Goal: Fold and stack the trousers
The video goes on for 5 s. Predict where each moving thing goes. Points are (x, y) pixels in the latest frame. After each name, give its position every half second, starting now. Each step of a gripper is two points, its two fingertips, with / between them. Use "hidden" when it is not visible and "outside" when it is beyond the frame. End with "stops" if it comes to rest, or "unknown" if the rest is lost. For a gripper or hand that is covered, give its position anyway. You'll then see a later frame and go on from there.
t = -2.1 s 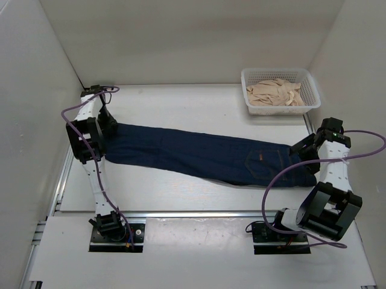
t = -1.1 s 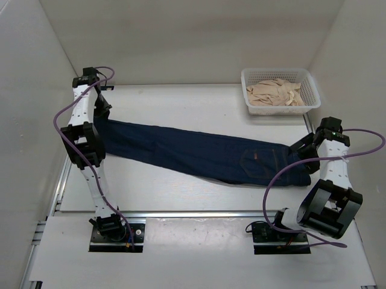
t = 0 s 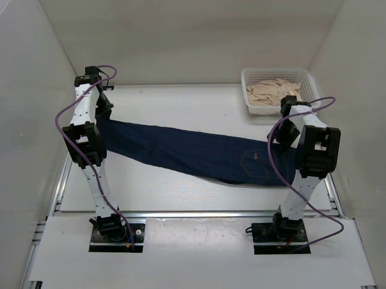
robot's left gripper: (107, 119)/(107, 119) (108, 119)/(108, 119) (110, 119)/(110, 119) (112, 110)/(112, 110) (105, 122)/(117, 115) (100, 134)/(104, 130) (108, 133)/(113, 129) (107, 131)/(107, 131) (98, 125)/(98, 125) (86, 140)/(98, 130) (97, 139)/(97, 139)
robot's right gripper: (271, 146)/(281, 152) (274, 151)/(275, 152) (278, 148)/(278, 148) (289, 143)/(289, 143) (282, 132)/(296, 143) stops

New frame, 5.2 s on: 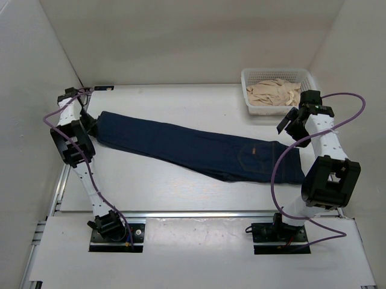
dark blue jeans: (201, 150) (215, 153) (223, 156) (224, 156) (223, 155) (223, 155) (222, 154) (196, 140) (198, 146) (205, 148) (208, 148)
robot's left gripper: (96, 136)/(96, 136) (119, 97)/(120, 97) (185, 121)/(189, 120) (203, 135)/(206, 135) (165, 144)/(174, 143) (146, 149)/(160, 145) (154, 149)/(154, 149) (145, 104)/(145, 104) (161, 106)/(161, 106) (208, 118)/(208, 118) (233, 136)/(249, 137)
robot's right gripper: (281, 134)/(296, 145) (282, 131)/(297, 143) (285, 131)/(301, 144) (279, 138)/(295, 150) (273, 146)/(289, 157) (271, 147)/(287, 159) (272, 147)/(288, 158) (272, 149)/(288, 161) (262, 159)/(272, 168) (254, 164)/(255, 165) (250, 160)/(251, 161)

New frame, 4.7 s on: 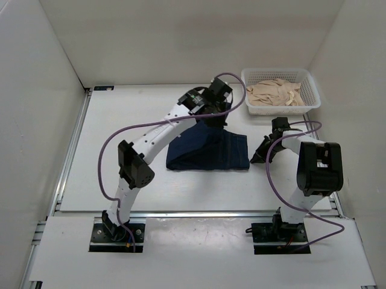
dark blue jeans: (208, 149) (208, 148) (207, 148) (218, 146) (229, 148) (226, 148) (217, 149) (206, 152) (203, 153) (214, 154) (227, 156)
robot's left gripper: (223, 127)/(223, 127) (209, 130)/(223, 129) (159, 120)/(172, 117) (158, 126)/(170, 123) (173, 137)/(184, 136) (177, 142)/(186, 141) (174, 145)/(184, 144) (169, 155)/(178, 155) (166, 151)/(175, 151) (176, 146)/(183, 145) (193, 167)/(198, 167)
robot's right gripper: (252, 161)/(252, 162) (251, 158)/(256, 162) (235, 149)/(246, 153) (241, 138)/(241, 138) (259, 143)/(276, 148) (262, 152)/(269, 155) (240, 156)/(240, 156) (237, 153)/(245, 156) (234, 161)/(234, 161) (245, 138)/(245, 138) (262, 159)/(262, 159)

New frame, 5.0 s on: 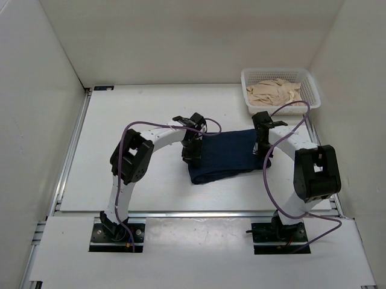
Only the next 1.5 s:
dark blue jeans: (228, 156) (228, 156) (218, 155) (200, 152)
robot's left gripper: (193, 167)/(198, 167) (192, 163)/(198, 163) (186, 160)/(192, 160) (157, 135)/(167, 134)
robot's right gripper: (262, 159)/(262, 159) (262, 155)/(274, 159) (251, 161)/(251, 161) (243, 134)/(262, 140)

